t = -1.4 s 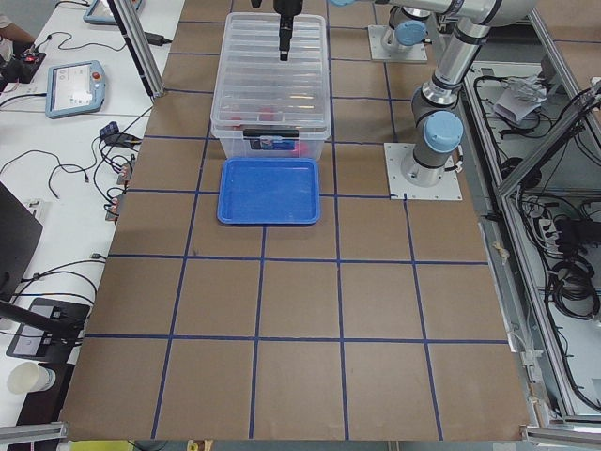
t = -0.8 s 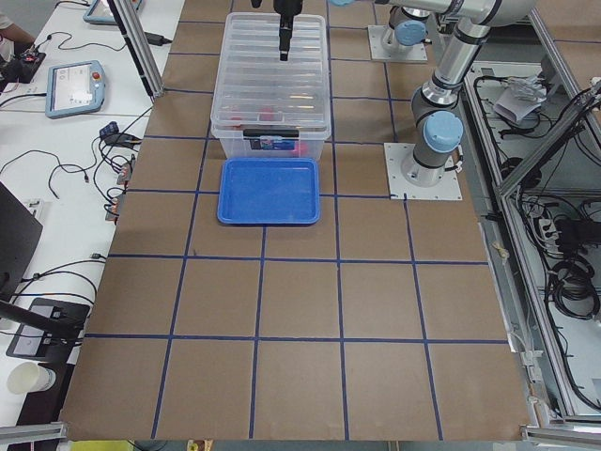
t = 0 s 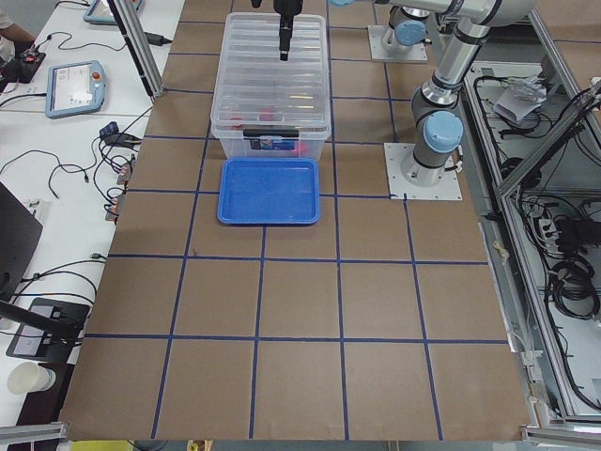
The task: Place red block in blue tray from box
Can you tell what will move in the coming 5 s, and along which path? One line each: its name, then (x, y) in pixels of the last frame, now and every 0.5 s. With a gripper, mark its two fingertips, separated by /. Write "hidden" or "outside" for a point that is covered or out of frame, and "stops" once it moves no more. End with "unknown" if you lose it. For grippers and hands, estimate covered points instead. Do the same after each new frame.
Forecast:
clear plastic box lid: (273, 71) (273, 71) (273, 71) (273, 71) (273, 70) (274, 65) (274, 58) (275, 51) (275, 44) (275, 39) (275, 35)
robot's left gripper: (284, 61)/(286, 43) (282, 64)/(283, 45) (280, 64)/(281, 46) (282, 64)/(283, 45) (283, 63)/(284, 44) (283, 62)/(284, 44) (283, 62)/(284, 43) (282, 65)/(283, 47) (280, 76)/(281, 57) (280, 86)/(281, 67) (281, 100)/(280, 81)
robot's right gripper: outside (298, 4)/outside (288, 14)/(293, 2) (282, 21)/(286, 9) (280, 23)/(285, 11) (281, 22)/(285, 8) (280, 15)/(285, 1) (280, 13)/outside (281, 7)/outside (282, 1)/outside outside

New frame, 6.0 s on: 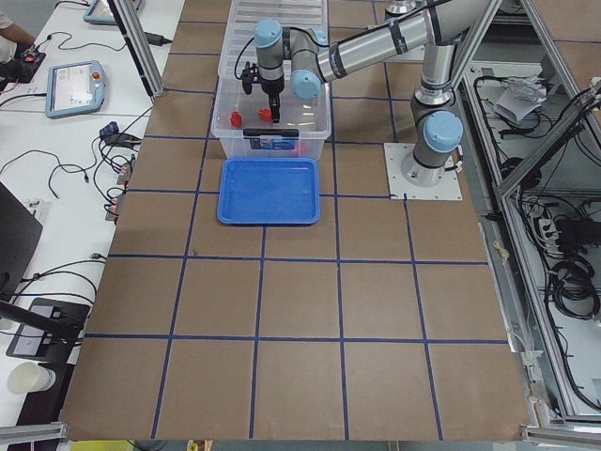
red block: hidden hidden hidden hidden (269, 128) (271, 122) (273, 113) (275, 118) (272, 149) (270, 179) (269, 190)
robot's left gripper: (276, 123)/(275, 105) (280, 133)/(278, 115) (275, 139)/(273, 121) (271, 143)/(269, 126) (267, 137)/(267, 130) (267, 127)/(266, 120) (270, 104)/(269, 97) (271, 128)/(270, 120) (269, 171)/(269, 162) (267, 188)/(267, 180) (267, 197)/(268, 189)

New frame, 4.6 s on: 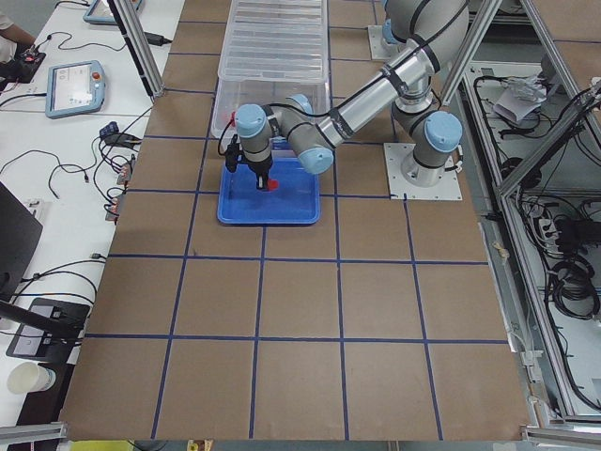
clear plastic box lid: (276, 31) (276, 31) (276, 31) (276, 31) (276, 31) (276, 32) (276, 34) (275, 40) (274, 50) (273, 60) (273, 66)
red block: (269, 184) (269, 191) (269, 196) stops
robot's left gripper: (266, 190)/(266, 181) (267, 197)/(268, 189) (265, 192)/(267, 170) (263, 138)/(265, 116) (277, 88)/(276, 69) (282, 77)/(281, 59) (282, 76)/(281, 58) (282, 71)/(282, 53) (279, 69)/(283, 49) (280, 66)/(282, 46) (282, 65)/(284, 46)
robot's right gripper: outside outside outside outside outside outside outside outside (282, 8)/outside (281, 15)/(286, 2) (281, 20)/(286, 8)

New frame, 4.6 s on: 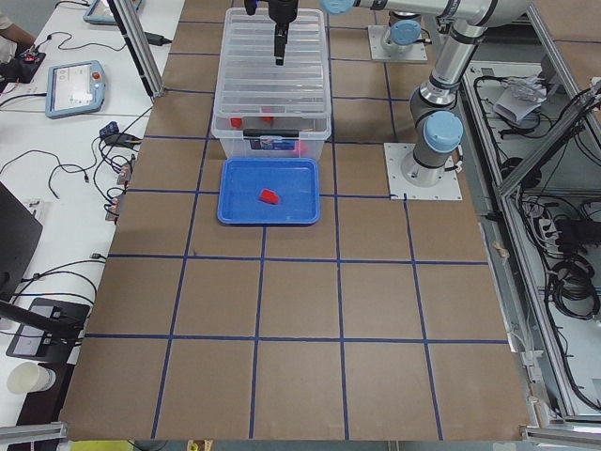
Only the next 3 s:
robot's right gripper: (281, 16)/(286, 3) (281, 21)/(286, 8) (281, 21)/(285, 9) (282, 6)/outside outside outside outside

